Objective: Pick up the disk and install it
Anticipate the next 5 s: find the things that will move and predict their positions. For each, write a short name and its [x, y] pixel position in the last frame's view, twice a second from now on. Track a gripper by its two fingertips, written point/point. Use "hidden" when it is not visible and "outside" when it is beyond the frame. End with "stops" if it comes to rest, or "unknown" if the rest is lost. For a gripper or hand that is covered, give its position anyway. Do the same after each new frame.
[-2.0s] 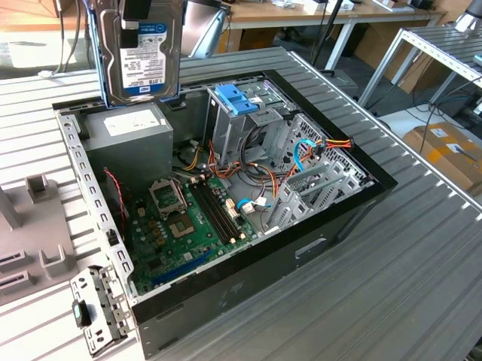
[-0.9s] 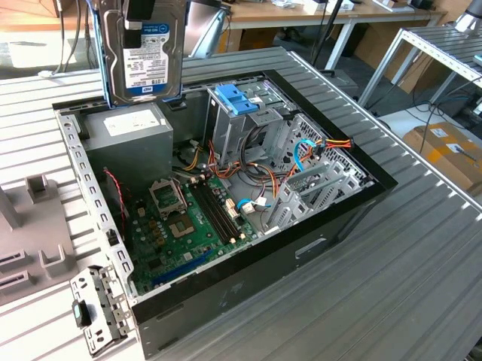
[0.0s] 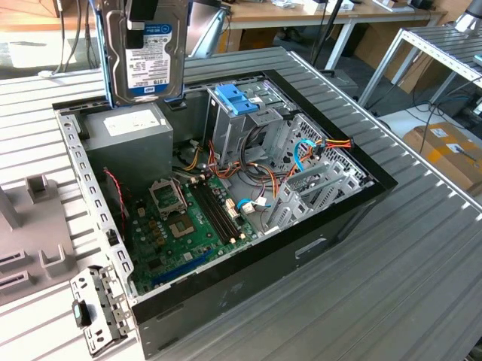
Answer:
hard disk in blue caddy: [143, 47] [144, 47] [146, 47] [148, 47] [149, 47] [152, 47] [153, 47] [155, 47] [157, 47] [159, 47] [161, 48]
gripper: [129, 39]/[135, 49] [130, 39]/[136, 49] [131, 39]/[138, 50] [133, 39]/[140, 50] [135, 39]/[142, 50] [137, 39]/[144, 50] [139, 39]/[146, 50] [141, 39]/[148, 50] [144, 39]/[151, 50] stops

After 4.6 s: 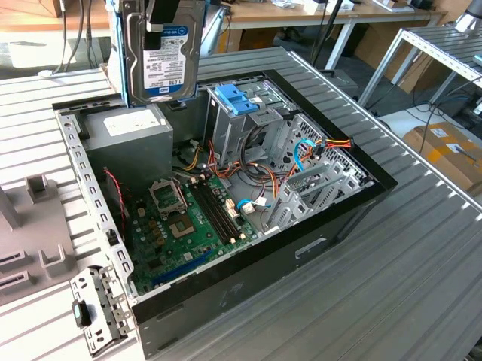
hard disk in blue caddy: [160, 47] [162, 48] [164, 49] [166, 50] [168, 51] [169, 52] [173, 56] [175, 58] [177, 59] stops
gripper: [145, 40]/[152, 50] [147, 40]/[154, 51] [149, 41]/[156, 51] [150, 42]/[158, 52] [153, 44]/[160, 54] [154, 45]/[161, 55] [155, 46]/[162, 57] [159, 51]/[167, 62] [161, 52]/[168, 63] stops

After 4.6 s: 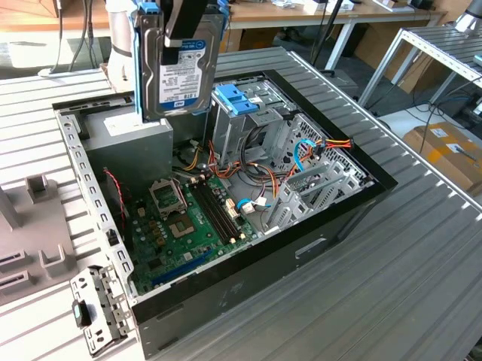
hard disk in blue caddy: [178, 60] [179, 62] [180, 63] [182, 64] [183, 65] [184, 67] [186, 68] [188, 70] [189, 72] [191, 74] [192, 75]
gripper: [162, 53]/[170, 65] [163, 55]/[171, 66] [165, 56]/[173, 68] [166, 58]/[174, 69] [167, 59]/[175, 71] [168, 60]/[177, 72] [170, 63]/[179, 74] [172, 64]/[180, 76] [173, 66]/[182, 78] [175, 68]/[184, 80] [177, 69]/[185, 82]

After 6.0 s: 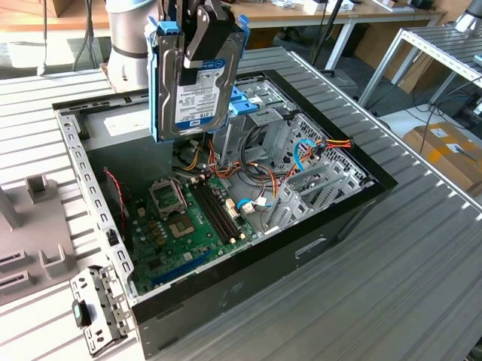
hard disk in blue caddy: [194, 78] [196, 80] [197, 81] [199, 82] [200, 84] [201, 85] [202, 87] [204, 89] [206, 91] [208, 93] [209, 95]
gripper: [179, 72]/[188, 85] [181, 74]/[190, 86] [182, 75]/[191, 88] [183, 76]/[192, 89] [185, 78]/[194, 91] [186, 79]/[195, 92] [187, 81]/[196, 94] [189, 83]/[198, 96] [191, 85]/[201, 99] [193, 87]/[202, 101] [194, 89]/[204, 103]

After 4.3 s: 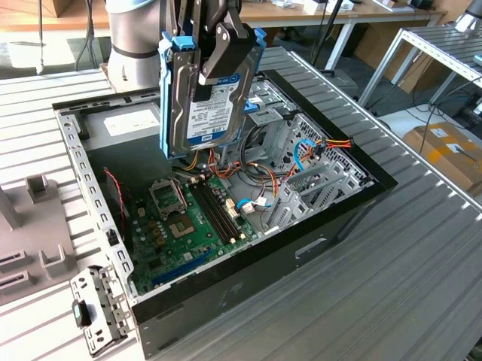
hard disk in blue caddy: [207, 92] [209, 94] [210, 96] [211, 98] [213, 100] [214, 101] [216, 103] [218, 105] [220, 107] [221, 109] [224, 112]
gripper: [192, 86]/[202, 100] [193, 88]/[203, 102] [196, 90]/[205, 104] [197, 92]/[207, 106] [198, 94]/[208, 108] [200, 95]/[210, 109] [201, 97]/[212, 112] [203, 99]/[213, 113] [205, 101]/[215, 116] [207, 104]/[218, 118] [210, 107]/[220, 122]

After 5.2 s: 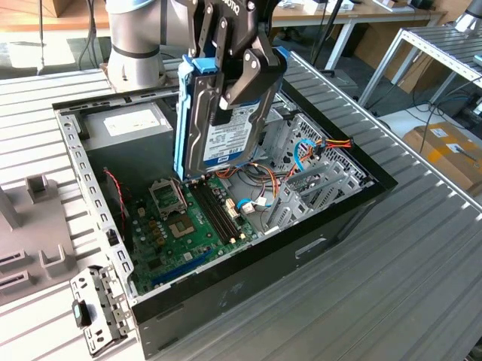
hard disk in blue caddy: [224, 113] [227, 116] [230, 118] [232, 121] [235, 124] [237, 127] [240, 129] [242, 132] [245, 135] [247, 137] [250, 140]
gripper: [210, 108]/[221, 123] [213, 111]/[224, 126] [215, 114]/[227, 129] [218, 117]/[230, 133] [221, 121]/[233, 137] [223, 123]/[235, 140] [226, 126]/[238, 142] [228, 128]/[240, 145] [230, 131]/[242, 148] [232, 134]/[245, 151] [234, 136]/[247, 154]

